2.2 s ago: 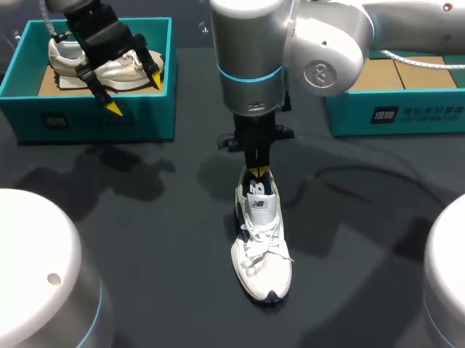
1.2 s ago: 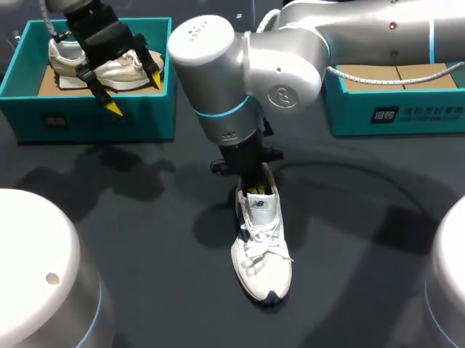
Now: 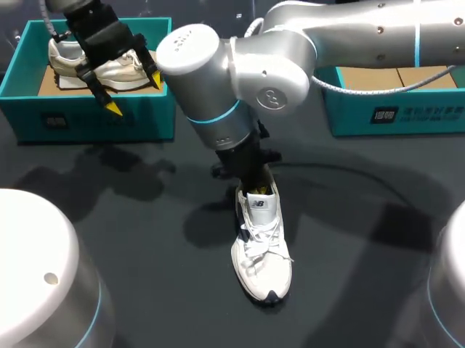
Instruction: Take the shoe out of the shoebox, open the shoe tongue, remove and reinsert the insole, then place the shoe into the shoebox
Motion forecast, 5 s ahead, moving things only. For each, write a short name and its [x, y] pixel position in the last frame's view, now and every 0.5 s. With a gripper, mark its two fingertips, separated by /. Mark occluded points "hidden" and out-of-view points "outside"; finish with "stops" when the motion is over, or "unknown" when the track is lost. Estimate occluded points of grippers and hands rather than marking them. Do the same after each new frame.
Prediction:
robot's right gripper: [260, 194]/[260, 194] [259, 193]/[259, 193] [256, 204]/[256, 204] [257, 193]/[257, 193] [249, 202]/[260, 201] [241, 207]/[258, 205] [232, 211]/[271, 207] [233, 215]/[275, 211] [240, 234]/[273, 233] [257, 229]/[268, 228] [249, 207]/[260, 204]

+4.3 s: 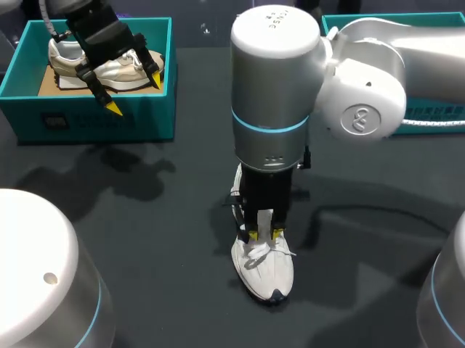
robot's right gripper: [255, 238]/[269, 237] [252, 211]/[263, 209] [248, 205]/[259, 203] [245, 200]/[256, 197] [241, 192]/[252, 187] [235, 178]/[255, 154] [237, 181]/[249, 147] [236, 172]/[232, 138] [244, 171]/[240, 138] [245, 175]/[241, 143] [248, 179]/[245, 148]

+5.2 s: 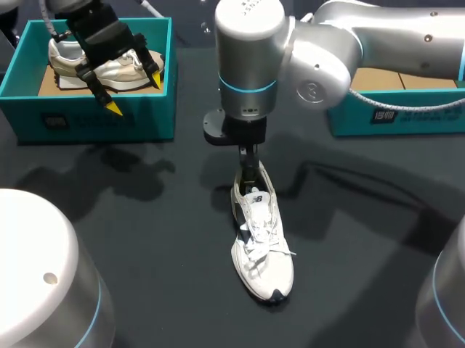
white sneaker with navy toe: [262, 232] [262, 232] [262, 232] [254, 231] [262, 213] [274, 191] [286, 169] [344, 115] [385, 91] [429, 67] [445, 55]
robot's right gripper: [248, 182]/[245, 151] [248, 184]/[246, 157] [248, 182]/[246, 167] [247, 179]/[247, 174] [256, 158]/[255, 153] [267, 126]/[267, 121] [282, 113]/[281, 108] [334, 60]/[333, 55] [356, 51]/[355, 46] [409, 20]/[408, 15] [447, 1]/outside

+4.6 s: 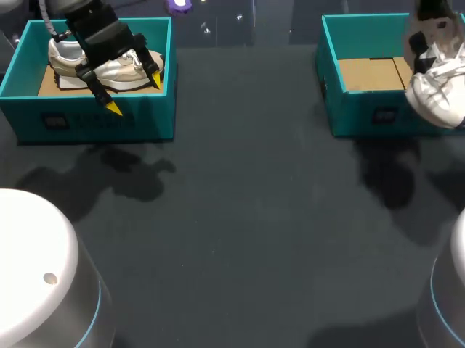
white sneaker with navy toe: [437, 62] [447, 53] [457, 44] [463, 36] [455, 32] [447, 28] [437, 23] [423, 21] [419, 35] [415, 38] [412, 44]
robot's right gripper: [422, 14]/[421, 9] [447, 0]/outside outside outside outside outside outside outside outside outside outside

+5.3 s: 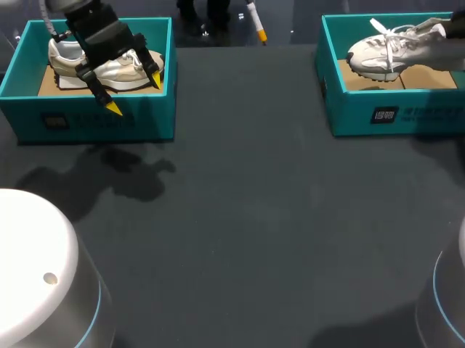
white sneaker with navy toe: [411, 49] [407, 60] [406, 67] [406, 74] [405, 82] [405, 86] stops
robot's right gripper: outside outside outside outside [461, 76]/outside [458, 84]/[463, 82] [456, 90]/[462, 89] [452, 91]/[464, 89] [449, 92]/outside [441, 87]/outside [437, 71]/outside

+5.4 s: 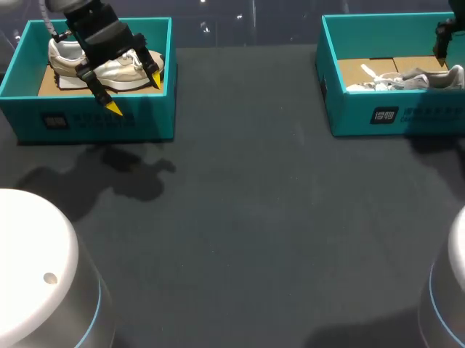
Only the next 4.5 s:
robot's left gripper: [155, 91]/[122, 114] [155, 91]/[122, 114] [155, 90]/[122, 114] [123, 68]/[84, 84] [116, 56]/[76, 66] [91, 43]/[53, 48] [81, 34]/[46, 40] [79, 29]/[44, 35] [72, 39]/[38, 44] [70, 45]/[38, 47]

